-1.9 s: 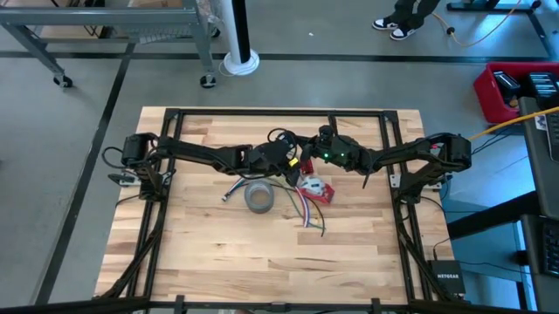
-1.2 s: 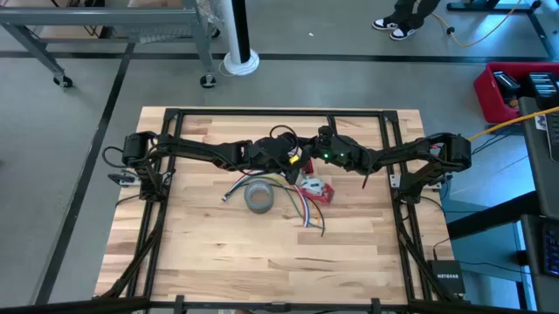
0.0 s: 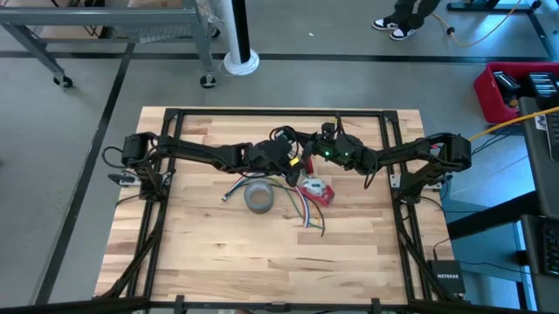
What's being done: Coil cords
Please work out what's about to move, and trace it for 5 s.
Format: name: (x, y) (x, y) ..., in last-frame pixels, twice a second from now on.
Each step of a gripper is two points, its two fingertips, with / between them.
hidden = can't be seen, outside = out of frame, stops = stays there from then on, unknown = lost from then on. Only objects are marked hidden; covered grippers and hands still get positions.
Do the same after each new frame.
black spool of green wire: (285, 137) (285, 139) (285, 141) (285, 140) (285, 137) (284, 135) (285, 132) (286, 129) (287, 126) stops
robot's left gripper: (303, 165)/(304, 166) (303, 163)/(303, 163) (297, 152)/(297, 152) (296, 160)/(296, 160) (295, 166)/(296, 167) (296, 171)/(298, 173) (295, 168)/(296, 170) (294, 168)/(296, 169) (296, 171)/(298, 172) (292, 172)/(294, 174) (292, 171)/(292, 171)
robot's right gripper: (294, 132)/(294, 132) (294, 135)/(294, 135) (292, 138)/(292, 138) (292, 137)/(292, 136) (293, 133)/(293, 133) (293, 132)/(293, 132) (294, 128)/(294, 128) (295, 125)/(295, 125) (297, 122)/(297, 121) stops

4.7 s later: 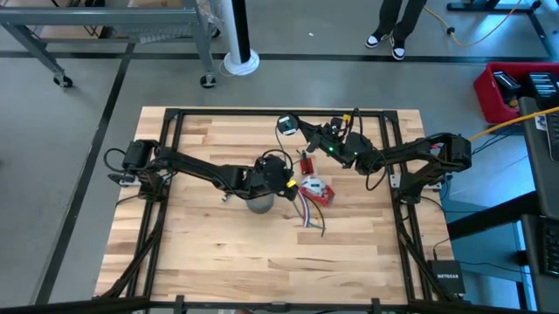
black spool of green wire: (288, 124) (289, 123) (286, 127) (284, 142) (285, 145) (284, 146) (284, 148) (283, 152) (283, 155) (285, 152) (288, 148)
green wire: (283, 153) (286, 152) (289, 156) (293, 162) (293, 160) (283, 159) (274, 157) (274, 147) (273, 143) (271, 143) (268, 145)
robot's left gripper: (291, 170)/(293, 172) (292, 172)/(293, 172) (301, 184)/(301, 184) (301, 183)/(301, 184) (299, 184)/(299, 184) (275, 175)/(275, 175) (258, 160)/(258, 160) (267, 148)/(267, 148) (257, 140)/(257, 140) (267, 130)/(267, 130) (245, 142)/(245, 142)
robot's right gripper: (298, 121)/(298, 120) (299, 119)/(299, 119) (297, 123)/(297, 123) (292, 138)/(292, 138) (291, 142)/(291, 141) (291, 143)/(291, 143) (292, 140)/(292, 140) (290, 146)/(290, 146) stops

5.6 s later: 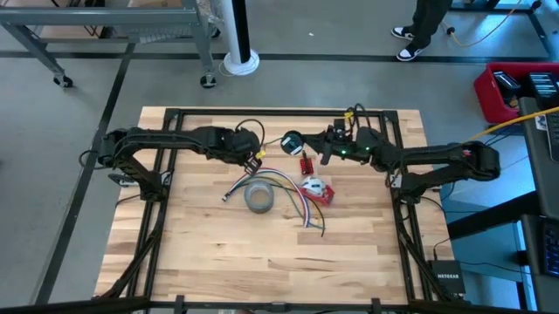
black spool of green wire: (292, 143) (291, 136) (289, 130) (288, 123) (274, 120) (268, 121) (264, 123) (262, 124) (263, 129) (263, 133) (262, 135)
green wire: (266, 147) (264, 147) (262, 148) (260, 149) (257, 149) (262, 150) (269, 152) (273, 153) (278, 158) (274, 154) (269, 146)
robot's left gripper: (245, 154)/(245, 154) (242, 155)/(242, 155) (249, 161)/(249, 161) (258, 164)/(258, 164) (262, 162)/(262, 162) (263, 164)/(263, 164) (278, 164)/(278, 164) (287, 163)/(287, 163) (286, 184)/(286, 184) (282, 171)/(282, 171) (279, 167)/(279, 167)
robot's right gripper: (300, 135)/(300, 135) (311, 137)/(311, 137) (309, 124)/(309, 124) (299, 117)/(299, 117) (285, 114)/(286, 114) (275, 114)/(275, 114) (273, 116)/(273, 116) (273, 117)/(273, 117) (271, 122)/(271, 122) (269, 126)/(270, 126) (269, 128)/(270, 128)

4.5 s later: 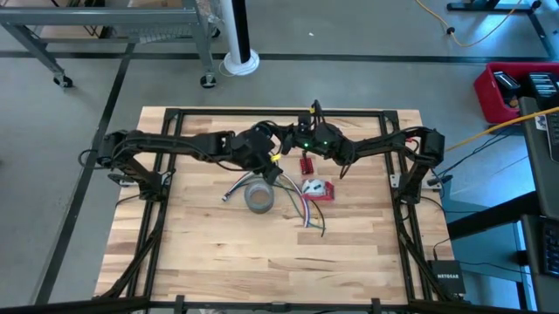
black spool of green wire: (263, 133) (262, 135) (261, 138) (260, 140) (259, 142) (260, 142) (260, 141) (260, 145) (260, 147) stops
green wire: (274, 154) (269, 146) (260, 141) (246, 137) (241, 135) (252, 143) (262, 148) stops
robot's left gripper: (282, 171)/(282, 171) (279, 167)/(279, 167) (253, 158)/(253, 158) (239, 147)/(239, 147) (222, 145)/(222, 145) (248, 157)/(248, 157) (252, 144)/(252, 144) (252, 136)/(252, 136) (250, 144)/(250, 144) (249, 138)/(249, 138) (251, 142)/(251, 142)
robot's right gripper: (269, 126)/(270, 126) (269, 128)/(270, 128) (268, 129)/(268, 129) (267, 134)/(267, 134) (266, 134)/(266, 134) (267, 132)/(267, 132) (267, 135)/(267, 135) (266, 138)/(267, 138) stops

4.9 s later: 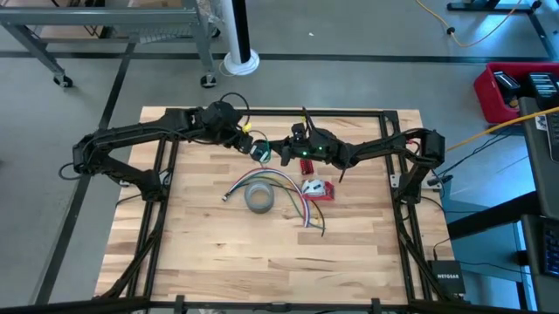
black spool of green wire: (259, 151) (259, 151) (260, 154) (260, 154) (259, 154) (257, 154) (256, 153) (259, 137) (264, 122) (268, 118) (270, 116)
green wire: (264, 144) (264, 145) (259, 138) (259, 138) (260, 139) (255, 142) (241, 143) (240, 141) (247, 139) (255, 142) (257, 143)
robot's left gripper: (250, 140)/(250, 140) (250, 142)/(250, 142) (248, 137)/(249, 137) (249, 141)/(249, 142) (250, 136)/(250, 136) (244, 139)/(244, 139) (224, 139)/(224, 139) (224, 148)/(224, 148) (240, 155)/(241, 155) (258, 159)/(258, 159) (259, 158)/(260, 159)
robot's right gripper: (266, 143)/(266, 143) (267, 142)/(267, 142) (266, 145)/(266, 145) (267, 144)/(268, 144) (265, 147)/(265, 147) (263, 148)/(263, 148) (263, 148)/(263, 147) (264, 134)/(265, 134) (272, 115)/(272, 115) (279, 109)/(279, 109) (279, 109)/(279, 109)

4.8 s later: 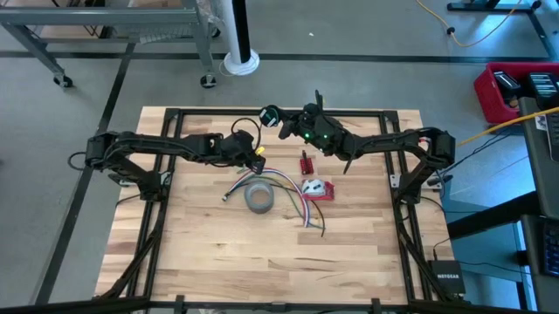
green wire: (257, 142) (258, 145) (259, 147) (259, 150) (263, 153) (270, 159) (277, 163) (282, 160) (284, 157) stops
robot's left gripper: (259, 158)/(260, 159) (260, 157)/(262, 158) (260, 162)/(262, 163) (262, 167)/(263, 169) (268, 173)/(268, 173) (279, 173)/(279, 173) (283, 177)/(283, 177) (289, 171)/(289, 171) (290, 166)/(290, 166) (295, 164)/(295, 164) (292, 160)/(292, 160)

